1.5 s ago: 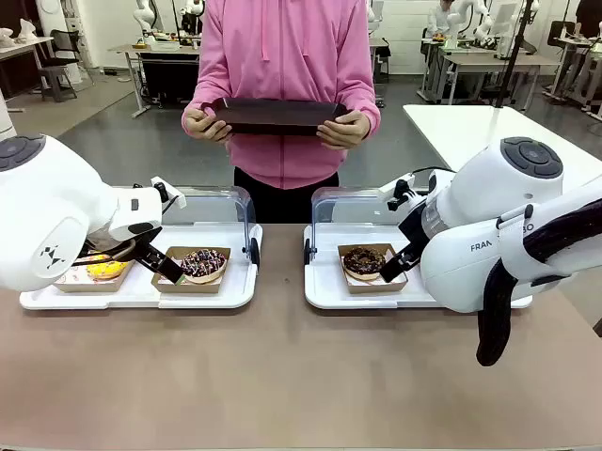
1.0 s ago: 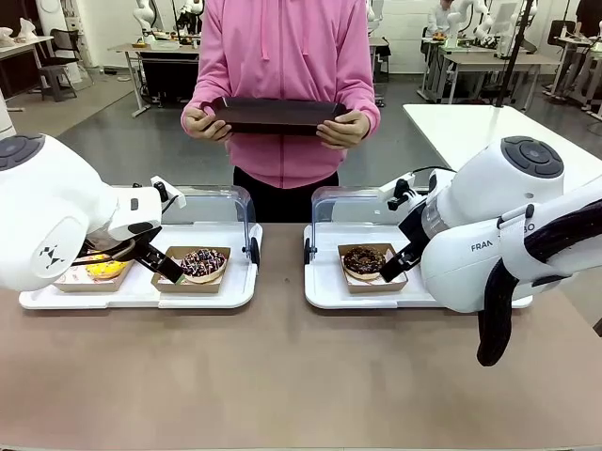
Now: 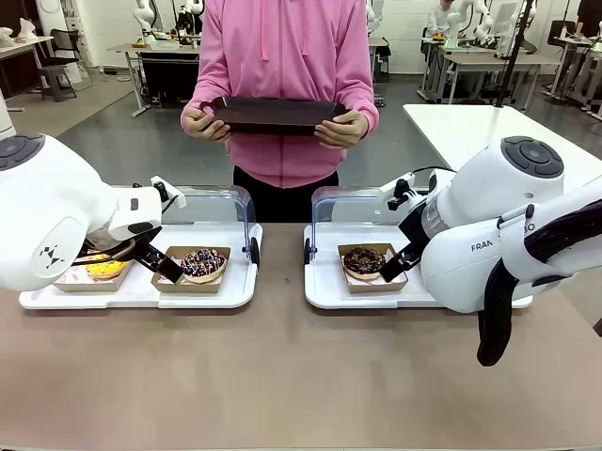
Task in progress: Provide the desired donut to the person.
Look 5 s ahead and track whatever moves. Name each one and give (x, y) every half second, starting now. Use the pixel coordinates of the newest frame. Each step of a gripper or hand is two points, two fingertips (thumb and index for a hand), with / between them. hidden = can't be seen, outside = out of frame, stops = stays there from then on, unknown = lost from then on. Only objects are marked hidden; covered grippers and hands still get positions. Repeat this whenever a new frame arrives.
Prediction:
hand on the right: (334, 119)/(323, 122) (334, 119)/(323, 123) (334, 119)/(323, 123) (334, 119)/(323, 123) (335, 119)/(323, 123) (334, 118)/(322, 122) (334, 119)/(322, 122) (335, 119)/(323, 123) (336, 122)/(324, 126) (351, 133)/(345, 136) (383, 152)/(393, 158)
robot's left gripper: (180, 279)/(149, 259) (153, 260)/(125, 238) (58, 225)/(43, 203) (29, 225)/(16, 202) (30, 221)/(17, 198) (25, 215)/(13, 191) stops
robot's right gripper: (416, 256)/(384, 277) (440, 215)/(413, 238) (535, 203)/(523, 228) (537, 200)/(528, 225) (529, 189)/(522, 215) (526, 186)/(518, 212) (523, 182)/(514, 207) (525, 184)/(516, 209) stops

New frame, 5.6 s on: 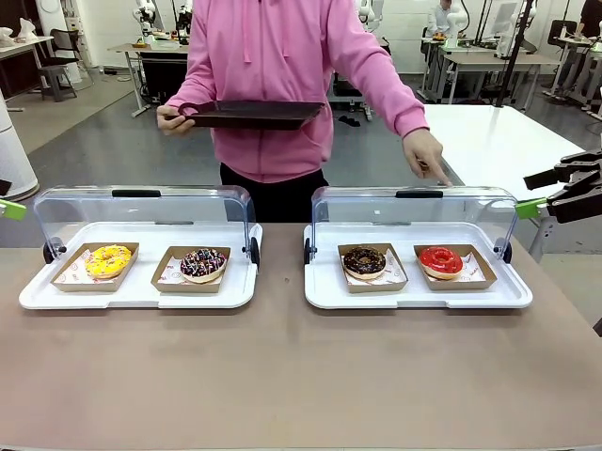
dark brown serving tray: (250, 115) (240, 114) (252, 113) (262, 111) stops
hand on the left: (178, 111)/(185, 118) (165, 108)/(171, 114) (178, 107)/(185, 113) (189, 107)/(197, 113) stops
robot's right gripper: (526, 185)/(517, 211) (526, 185)/(517, 211) (526, 185)/(517, 211) (493, 212)/(492, 243) (504, 264)/(518, 295) (488, 275)/(501, 308) (478, 265)/(488, 297) (484, 264)/(492, 295) (478, 281)/(480, 289) (478, 285)/(479, 287) (483, 287)/(483, 288)

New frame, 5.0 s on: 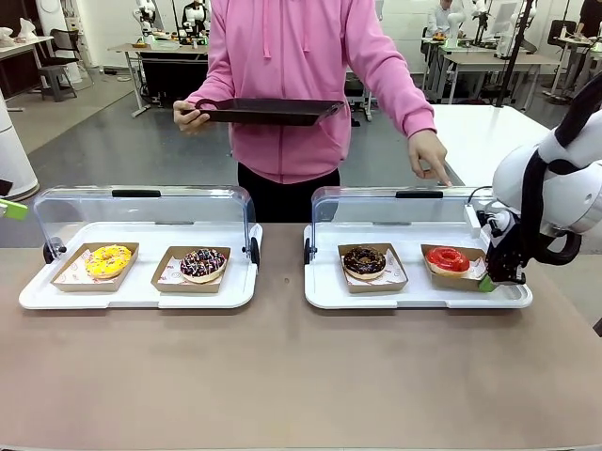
red glazed donut in cardboard box: (457, 267) (457, 263) (459, 227) (453, 185) (449, 179) (450, 179) (450, 179) (450, 179) (436, 173) (373, 153) (345, 160)
dark brown serving tray: (267, 112) (266, 113) (267, 114) (268, 114) (265, 117) (263, 132) (267, 157) (269, 177) stops
hand on the left: (194, 106)/(200, 113) (195, 108)/(202, 115) (196, 108)/(204, 115) (198, 108)/(206, 115) (201, 105)/(203, 114) (200, 114)/(192, 125) (188, 142)/(177, 155) (182, 161)/(166, 179) stops
hand on the right: (422, 176)/(450, 185) (339, 115)/(337, 144) (323, 114)/(310, 129) (327, 115)/(314, 128) (330, 118)/(321, 131) (340, 131)/(340, 145) (353, 150)/(360, 164) (357, 167)/(369, 179) stops
robot's right gripper: (483, 287)/(483, 288) (491, 281)/(491, 281) (510, 260)/(510, 261) (493, 196)/(493, 197) (496, 201)/(496, 202) (495, 201)/(495, 202) (495, 201)/(495, 202) (495, 201)/(495, 202) (494, 201)/(494, 201) (390, 163)/(390, 163) (346, 170)/(346, 170)

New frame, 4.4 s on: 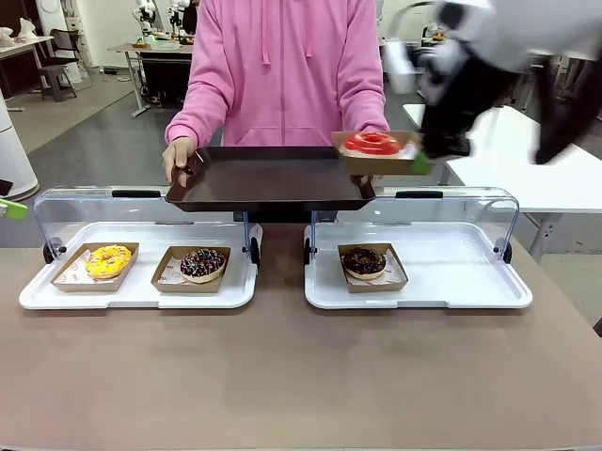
red glazed donut in cardboard box: (379, 152) (351, 159) (323, 165) (316, 169) (316, 170) (316, 171) (314, 170) (309, 149) (307, 139) (315, 131) (326, 134)
dark brown serving tray: (272, 179) (272, 179) (272, 179) (272, 179) (272, 179) (271, 179) (269, 177) (266, 156) (266, 144) (275, 135) (289, 138)
hand on the left: (182, 164)/(169, 181) (182, 165)/(169, 181) (182, 165)/(169, 181) (182, 165)/(169, 181) (182, 165)/(169, 181) (182, 166)/(169, 181) (179, 163)/(167, 178) (184, 144)/(176, 158) (188, 133)/(182, 145) (197, 127)/(191, 135) (213, 132)/(209, 142)
hand on the right: (360, 169)/(371, 180) (362, 168)/(371, 180) (363, 167)/(372, 180) (363, 167)/(373, 180) (363, 167)/(373, 180) (363, 168)/(373, 180) (361, 167)/(370, 180) (345, 143)/(351, 158) (341, 131)/(345, 149) (347, 129)/(352, 148) (357, 145)/(367, 151)
robot's right gripper: (413, 168)/(413, 168) (350, 165)/(350, 165) (342, 181)/(342, 181) (339, 158)/(340, 188) (337, 164)/(338, 186) (338, 159)/(341, 188) (339, 160)/(342, 189) (339, 160)/(342, 189) (340, 159)/(343, 189) (414, 122)/(417, 149) (487, 146)/(485, 177)

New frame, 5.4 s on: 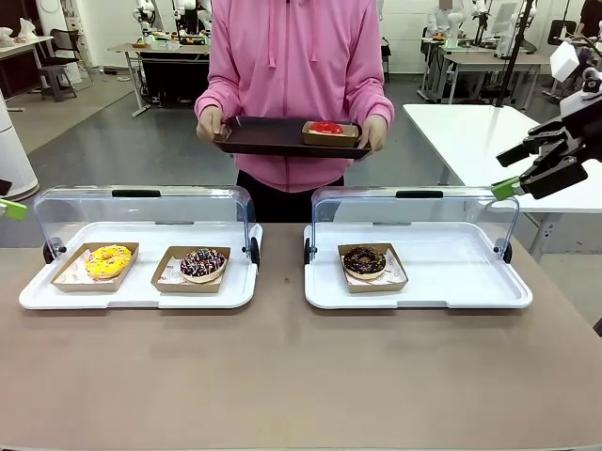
red glazed donut in cardboard box: (330, 133) (325, 132) (320, 131) (328, 131) (335, 131) (342, 130) (333, 130) (321, 131) stops
dark brown serving tray: (292, 137) (286, 136) (281, 135) (290, 136) (298, 136) (305, 136) (296, 137) (282, 137) stops
hand on the left: (216, 131)/(212, 141) (173, 135)/(159, 147) (129, 140)/(106, 154) (122, 155)/(96, 179) (123, 161)/(96, 185) (123, 163)/(96, 185) (124, 163)/(96, 185) (125, 163)/(97, 185) (125, 163)/(97, 185) (119, 165)/(96, 186) (113, 165)/(94, 186)
hand on the right: (361, 146)/(370, 152) (356, 143)/(365, 151) (351, 141)/(359, 149) (360, 140)/(367, 148) (368, 138)/(374, 147) (376, 135)/(380, 147) (366, 137)/(370, 148) (351, 140)/(357, 150) (346, 139)/(351, 150) (349, 136)/(354, 147) (352, 135)/(357, 146)
robot's left gripper: (24, 214)/(11, 190) (24, 214)/(11, 190) (24, 214)/(11, 190) (24, 214)/(11, 190) (24, 214)/(11, 190) (24, 214)/(11, 190) (24, 214)/(12, 190) outside/(5, 207) outside/(12, 222) (15, 297)/(52, 265) (38, 303)/(66, 270)
robot's right gripper: (499, 163)/(493, 193) (513, 173)/(508, 200) (530, 168)/(525, 196) (532, 156)/(522, 183) stops

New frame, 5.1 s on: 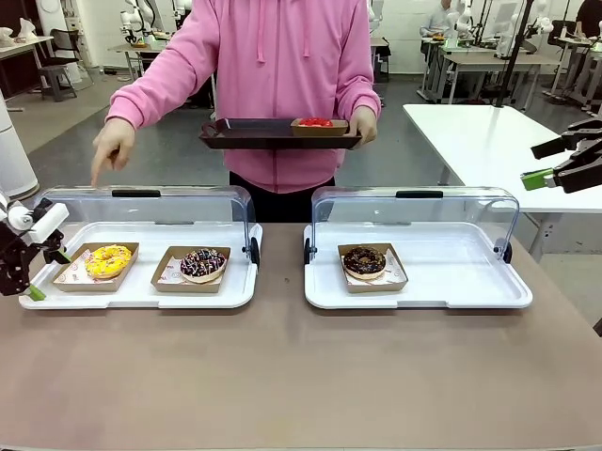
red glazed donut in cardboard box: (319, 128) (318, 128) (316, 127) (319, 127) (320, 127) (320, 126) (319, 128) (324, 133) (310, 133) (313, 135) (318, 154)
yellow sprinkled donut in cardboard box: (97, 266) (97, 266) (97, 266) (98, 265) (102, 264) (93, 261) (68, 234) (23, 204) (19, 210) stops
dark brown serving tray: (280, 134) (279, 133) (277, 133) (280, 133) (281, 133) (281, 132) (280, 133) (285, 140) (269, 138) (273, 142) (271, 161)
hand on the left: (112, 164)/(93, 186) (112, 164)/(92, 186) (113, 164)/(92, 185) (114, 164)/(93, 185) (114, 164)/(93, 185) (114, 165)/(93, 184) (117, 165)/(95, 185) (206, 129)/(201, 148) (199, 126)/(190, 138) (208, 129)/(196, 147) (195, 144)/(177, 162)
hand on the right: (352, 134)/(357, 146) (351, 133)/(357, 146) (349, 133)/(355, 145) (352, 133)/(358, 145) (353, 133)/(358, 145) (353, 132)/(358, 144) (352, 132)/(358, 145) (357, 138)/(365, 148) (340, 142)/(346, 154) (351, 130)/(353, 148) (360, 152)/(366, 167)
robot's left gripper: (40, 300)/(67, 267) (56, 287)/(73, 254) (59, 288)/(73, 260) (67, 290)/(77, 272) (72, 288)/(75, 282) (63, 288)/(63, 287) (32, 269)/(32, 268) outside outside stops

